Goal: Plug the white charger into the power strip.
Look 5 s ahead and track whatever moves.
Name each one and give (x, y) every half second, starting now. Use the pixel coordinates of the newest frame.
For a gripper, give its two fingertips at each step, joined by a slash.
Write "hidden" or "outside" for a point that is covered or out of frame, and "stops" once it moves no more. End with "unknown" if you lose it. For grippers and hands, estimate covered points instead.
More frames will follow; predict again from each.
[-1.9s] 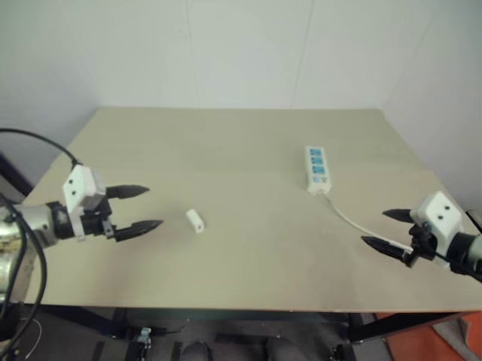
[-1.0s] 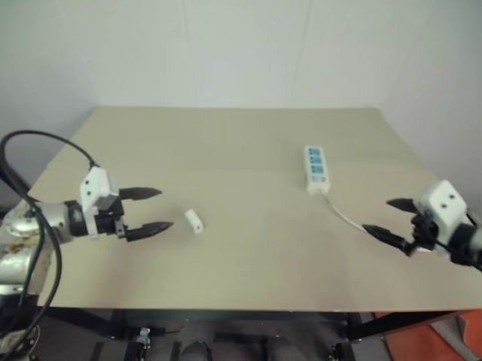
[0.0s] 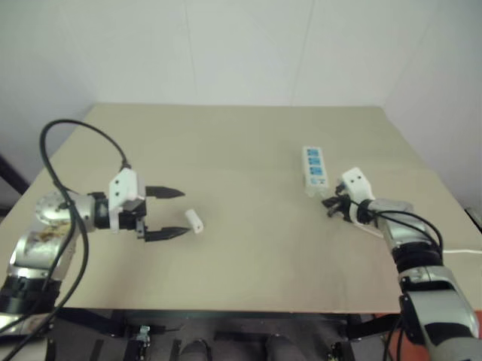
white power strip with blue sockets: (315, 171) (301, 208) (301, 207) (301, 206) (299, 206) stops
left gripper: (185, 194)/(191, 229) (188, 196)/(191, 231) (190, 198)/(193, 232) (191, 199)/(194, 233) (192, 199)/(194, 233) (199, 195)/(198, 228) (224, 182)/(208, 214) (224, 206)/(192, 225) (219, 213)/(186, 229) (215, 220)/(180, 234) (213, 220)/(180, 232)
right gripper: (328, 197)/(322, 202) (326, 241)/(320, 246) (328, 229)/(308, 238) (325, 227)/(296, 233) (319, 227)/(292, 226) (318, 223)/(292, 222) stops

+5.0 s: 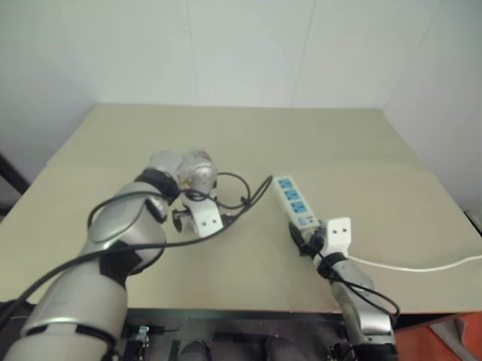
white charger: (195, 221) (197, 222) (222, 194) (237, 187) (226, 220) (229, 229) (233, 232) (233, 232) (231, 237) stops
white power strip with blue sockets: (295, 205) (295, 205) (274, 211) (242, 225) (219, 243) stops
left gripper: (213, 220)/(180, 232) (203, 225)/(193, 231) (232, 189)/(226, 199) (249, 176)/(246, 188) (236, 210)/(236, 219) (240, 219)/(238, 229) (243, 221)/(242, 230) (243, 221)/(242, 230) (241, 226)/(239, 237) (240, 230)/(238, 241) (231, 230)/(231, 250)
right gripper: (316, 221)/(289, 222) (316, 221)/(289, 222) (297, 219)/(278, 229) (270, 222)/(259, 244) (251, 231)/(242, 259) stops

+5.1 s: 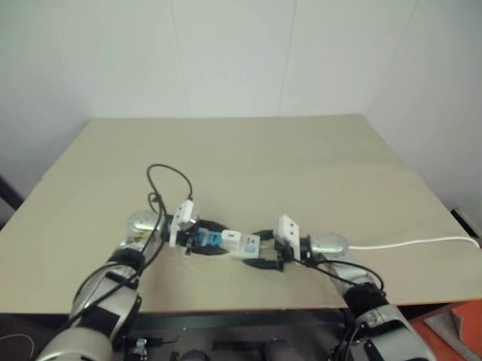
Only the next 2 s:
white charger: (230, 241) (230, 239) (243, 230) stops
white power strip with blue sockets: (221, 244) (220, 242) (233, 234) stops
left gripper: (229, 229)/(229, 252) (221, 222)/(220, 251) (191, 212)/(193, 241) (162, 210)/(167, 243) (152, 219)/(157, 253)
right gripper: (251, 235)/(242, 261) (250, 232)/(242, 259) (273, 224)/(265, 254) (317, 222)/(311, 254) (359, 236)/(352, 270)

